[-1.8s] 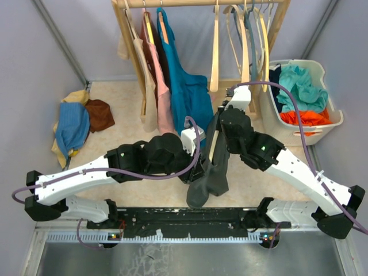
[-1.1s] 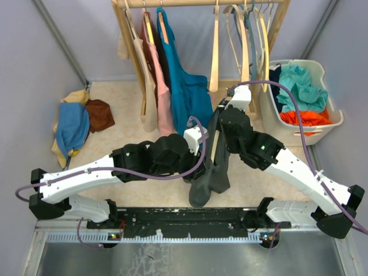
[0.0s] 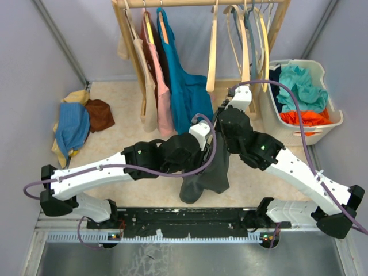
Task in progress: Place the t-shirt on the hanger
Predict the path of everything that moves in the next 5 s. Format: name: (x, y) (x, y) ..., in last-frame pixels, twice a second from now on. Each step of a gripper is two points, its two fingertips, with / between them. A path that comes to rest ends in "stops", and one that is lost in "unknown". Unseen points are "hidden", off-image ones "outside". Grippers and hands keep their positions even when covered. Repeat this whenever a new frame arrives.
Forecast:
dark grey t-shirt: (209, 162) (206, 159) (203, 158) (201, 158) (192, 155) (188, 142) (189, 144) (189, 146) (187, 151) (183, 153) (179, 155)
cream hanger with metal hook: (212, 135) (211, 128) (208, 128) (205, 129) (195, 126) (189, 110) (197, 113) (197, 115) (192, 117) (190, 116) (189, 116)
robot's left gripper: (204, 157)/(210, 162) (199, 145)/(206, 149) (203, 134)/(209, 138) (201, 133)/(203, 135) (188, 133)/(191, 135) (179, 120)/(181, 122) (187, 123)/(189, 125) (186, 125)/(188, 127) (175, 130)/(177, 133) (171, 133)/(173, 135) (170, 131)/(172, 133)
robot's right gripper: (221, 111)/(221, 111) (221, 111)/(221, 111) (217, 113)/(217, 113) (213, 115)/(216, 114) (217, 123)/(230, 121) (213, 139)/(228, 132) (216, 129)/(232, 124) (233, 120)/(233, 120) (252, 100)/(252, 100) (257, 93)/(257, 93) (243, 105)/(262, 101)

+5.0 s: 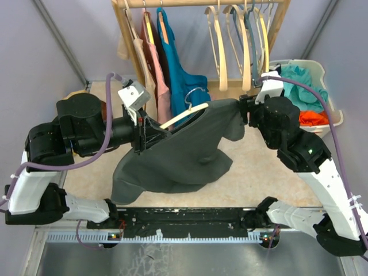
dark grey t-shirt: (178, 155) (189, 137) (193, 146) (183, 157) (184, 156) (188, 155) (186, 156) (188, 165) (195, 164) (199, 165) (201, 162)
cream hanger with metal hook: (189, 116) (189, 92) (202, 105) (196, 118) (194, 117) (194, 117) (197, 118) (208, 125) (220, 122) (226, 123) (227, 117)
robot's left gripper: (169, 130)/(171, 133) (170, 111)/(172, 114) (183, 121)/(184, 124) (176, 135)/(177, 138) (175, 134)/(177, 137) (175, 134)/(177, 136) (178, 134)/(179, 137) (192, 138)/(193, 141) (204, 135)/(206, 137) (210, 134)/(212, 136) (211, 132)/(213, 135)
robot's right gripper: (243, 105)/(262, 102) (265, 96)/(289, 94) (247, 111)/(267, 106) (229, 126)/(240, 122) (240, 117)/(240, 117) (255, 112)/(255, 112) (251, 110)/(252, 110) (239, 113)/(252, 108) (221, 116)/(233, 110) (219, 111)/(227, 107) (224, 107)/(224, 107)

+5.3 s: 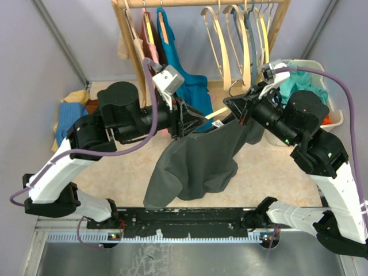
dark grey t-shirt: (201, 159) (203, 156) (205, 153) (204, 153) (204, 154) (202, 156) (199, 157) (197, 158) (196, 157) (191, 155) (185, 152)
cream hanger with metal hook: (228, 110) (228, 110) (227, 109) (226, 109) (226, 110) (224, 112) (223, 114) (220, 114) (219, 114) (211, 112) (198, 108)
robot's left gripper: (203, 113)/(209, 119) (165, 113)/(171, 120) (174, 128)/(180, 136) (188, 132)/(191, 136) (197, 129)/(201, 135) (207, 125)/(212, 133) (204, 118)/(211, 131) (211, 111)/(218, 120) (214, 114)/(215, 116) (201, 115)/(203, 117) (178, 107)/(180, 110)
robot's right gripper: (225, 98)/(225, 98) (230, 96)/(230, 96) (230, 94)/(230, 94) (230, 94)/(230, 94) (228, 95)/(228, 95) (223, 99)/(223, 99) (221, 102)/(221, 102) (218, 103)/(218, 103) (217, 103)/(217, 103) (231, 108)/(244, 102) (233, 132)/(248, 129)

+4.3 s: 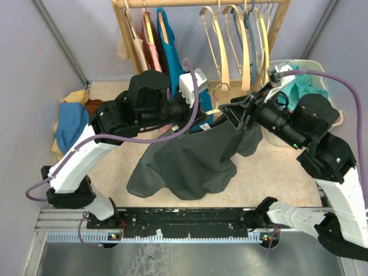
dark grey t-shirt: (193, 156) (187, 153) (180, 150) (176, 146) (179, 143) (184, 146) (187, 150) (189, 152) (190, 151) (193, 149) (195, 148)
cream hanger with metal hook: (216, 113) (203, 109) (190, 106) (178, 101) (172, 97) (179, 100) (190, 105) (199, 106) (205, 105) (207, 103) (209, 102)
robot's left gripper: (208, 115)/(210, 117) (182, 110)/(184, 112) (175, 106)/(176, 108) (167, 104)/(169, 106) (160, 100)/(161, 103) (170, 104)/(172, 106) (185, 108)/(186, 110) (192, 108)/(193, 110) (198, 107)/(200, 109) (201, 105)/(202, 107) (201, 104)/(203, 106)
robot's right gripper: (220, 105)/(230, 99) (238, 128)/(251, 124) (232, 124)/(248, 120) (239, 108)/(239, 108) (257, 101)/(257, 101) (252, 107)/(260, 104) (261, 108)/(274, 102) (228, 106)/(240, 102) (223, 102)/(230, 101) (230, 98)/(230, 98) (236, 97)/(236, 97)

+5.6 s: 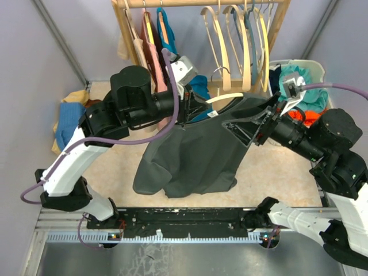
dark grey t-shirt: (198, 147) (206, 151) (209, 152) (214, 152) (219, 151) (221, 151) (221, 151) (210, 146) (195, 135) (189, 137) (190, 139)
cream hanger with metal hook: (219, 101) (234, 104) (238, 105) (241, 106) (242, 106) (243, 104) (242, 103) (225, 97) (189, 87) (181, 88) (182, 91)
robot's left gripper: (211, 103)/(212, 105) (226, 106)/(227, 108) (231, 106)/(232, 108) (231, 106)/(233, 108) (233, 106)/(234, 108) (234, 105)/(235, 107) (233, 105)/(234, 107) (221, 104)/(222, 106) (167, 89)/(168, 92) (171, 94)/(172, 96) (169, 96)/(171, 99)
robot's right gripper: (221, 120)/(229, 111) (214, 126)/(222, 115) (204, 133)/(212, 121) (200, 128)/(200, 128) (209, 123)/(209, 123) (210, 120)/(210, 120) (210, 120)/(210, 120) (206, 129)/(218, 115) (257, 115)/(271, 105) (247, 114)/(262, 110) (264, 108)/(264, 108)

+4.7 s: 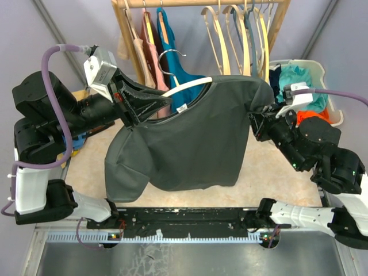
dark grey t-shirt: (187, 139) (192, 138) (187, 141) (181, 143) (172, 149) (168, 152) (165, 154) (164, 156) (162, 155) (173, 147) (193, 126)
cream hanger with metal hook: (182, 90) (182, 93) (186, 89) (184, 88) (174, 91) (167, 94) (158, 96) (155, 98) (148, 96) (165, 84) (182, 61)
robot's left gripper: (170, 95)/(172, 97) (171, 97)/(173, 100) (178, 87)/(180, 89) (178, 94)/(180, 96) (170, 94)/(172, 95) (160, 101)/(162, 102) (152, 101)/(155, 102) (151, 104)/(153, 105) (144, 102)/(147, 103) (160, 90)/(163, 90) (178, 70)/(181, 70)
robot's right gripper: (249, 111)/(250, 111) (269, 108)/(269, 108) (254, 117)/(280, 114) (261, 131)/(284, 128) (255, 140)/(277, 136) (257, 141)/(279, 137) (256, 141)/(277, 137) (256, 141)/(277, 137) (255, 141)/(276, 137) (258, 142)/(279, 138) (265, 145)/(285, 140)

